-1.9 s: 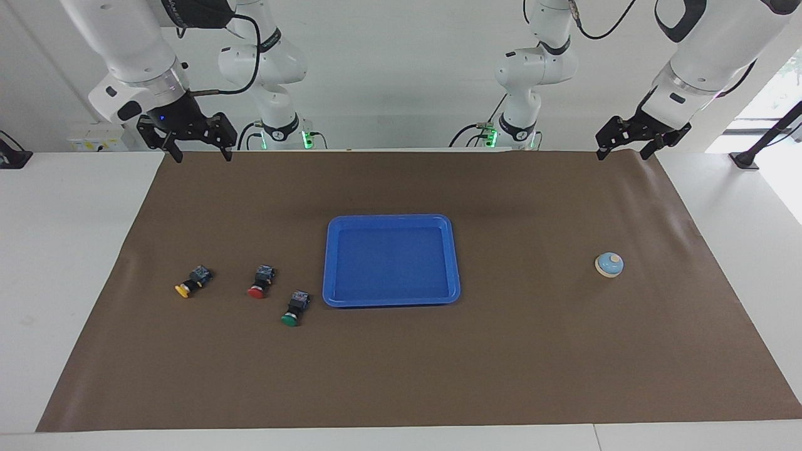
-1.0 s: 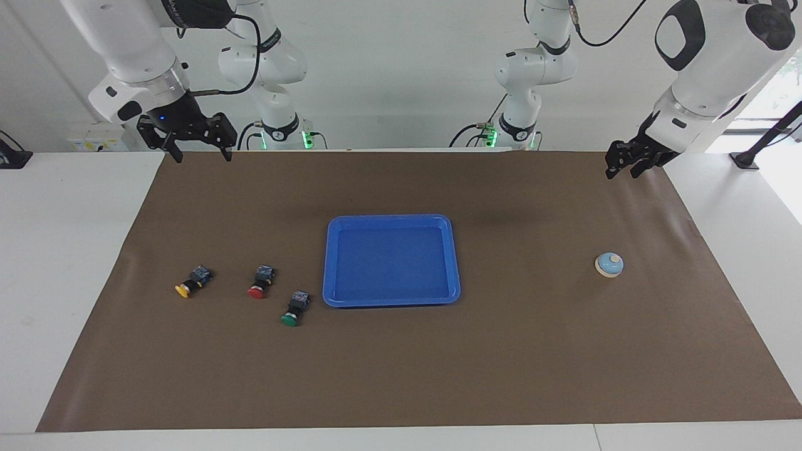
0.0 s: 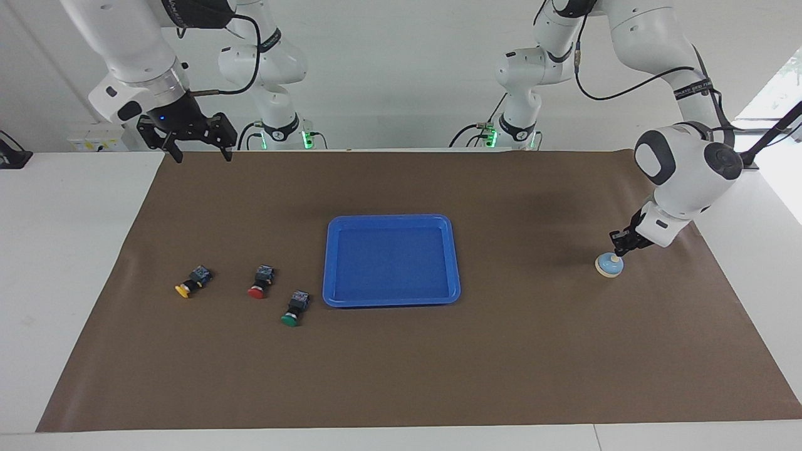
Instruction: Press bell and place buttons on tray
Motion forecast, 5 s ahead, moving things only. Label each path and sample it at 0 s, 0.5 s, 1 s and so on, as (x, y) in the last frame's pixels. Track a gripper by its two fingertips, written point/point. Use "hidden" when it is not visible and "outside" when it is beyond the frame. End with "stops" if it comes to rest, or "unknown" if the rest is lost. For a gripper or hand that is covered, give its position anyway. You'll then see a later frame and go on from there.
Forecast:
green push button: (296, 308) (296, 308) (296, 308) (296, 308) (296, 308) (296, 308) (296, 308) (296, 308) (294, 308) (314, 296) (342, 280)
robot's left gripper: (623, 252)/(624, 252) (622, 262)/(623, 262) (615, 222)/(644, 221) (603, 175)/(641, 173) stops
robot's right gripper: (181, 158)/(227, 157) (181, 158)/(227, 157) (181, 158)/(227, 157) (183, 159)/(229, 157) (242, 200)/(283, 203) (263, 263)/(300, 267) (272, 286)/(307, 289) (277, 294)/(311, 298) (288, 301)/(304, 303) (301, 292)/(317, 293) (341, 271)/(357, 272)

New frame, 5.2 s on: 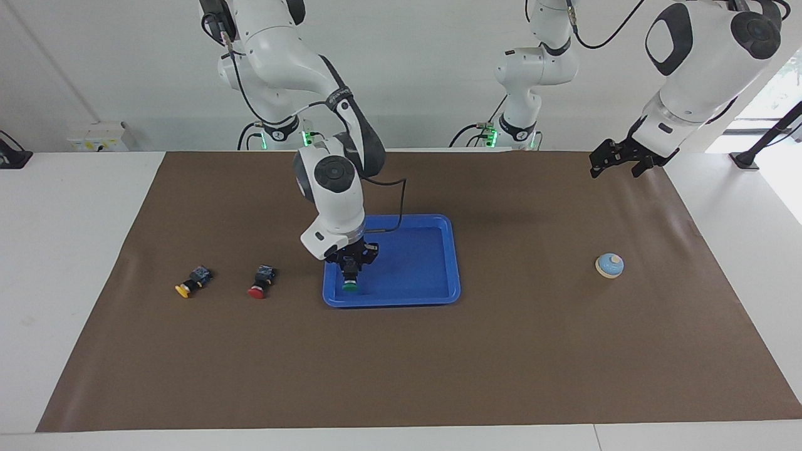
red push button: (261, 282) (261, 282) (261, 282) (261, 282) (261, 282) (260, 282) (258, 281) (286, 272) (347, 256) (376, 257) (385, 262)
robot's right gripper: (344, 268)/(359, 268) (349, 261)/(364, 263) (320, 235)/(354, 243) (247, 244)/(281, 254) (242, 259)/(272, 268) (247, 270)/(275, 277) (255, 274)/(269, 279) (273, 266)/(290, 270) (345, 243)/(363, 245) (365, 250)/(381, 252) (379, 252)/(395, 255)

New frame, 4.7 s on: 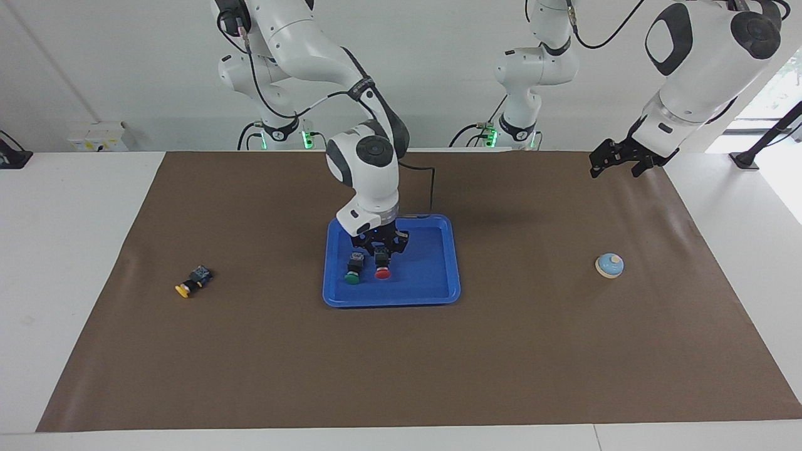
yellow push button: (193, 281) (193, 281) (193, 281) (193, 281) (193, 281) (193, 281) (194, 281) (206, 280) (283, 267) (375, 248) (416, 251)
robot's right gripper: (373, 256)/(389, 258) (377, 250)/(397, 255) (315, 239)/(348, 251) (195, 250)/(228, 263) (175, 258)/(202, 274) (181, 265)/(204, 280) (191, 275)/(205, 285) (202, 274)/(214, 281) (282, 261)/(297, 266) (376, 238)/(391, 241) (412, 251)/(427, 253)

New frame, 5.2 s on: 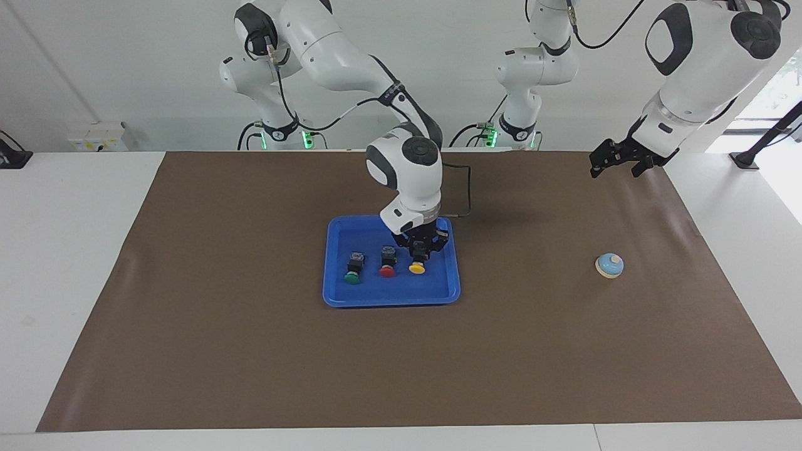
robot's left gripper: (598, 173)/(636, 171) (598, 173)/(636, 171) (598, 173)/(636, 171) (598, 173)/(636, 171) (598, 173)/(637, 171) (619, 180)/(636, 179) (632, 213)/(632, 213) (631, 241)/(632, 241) (620, 252)/(620, 252) (619, 255)/(619, 255) (609, 226)/(632, 224)
robot's right gripper: (413, 255)/(428, 257) (401, 245)/(432, 251) (302, 240)/(339, 249) (217, 211)/(261, 212) (179, 156)/(226, 154) stops

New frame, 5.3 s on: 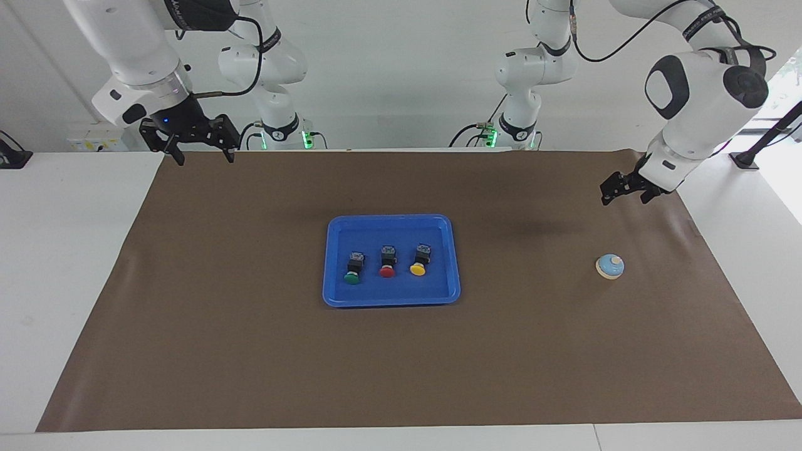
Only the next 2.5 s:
robot's left gripper: (609, 201)/(645, 199) (607, 182)/(645, 180) (608, 185)/(646, 184) (610, 187)/(649, 186) (613, 186)/(652, 185) (613, 179)/(652, 178)

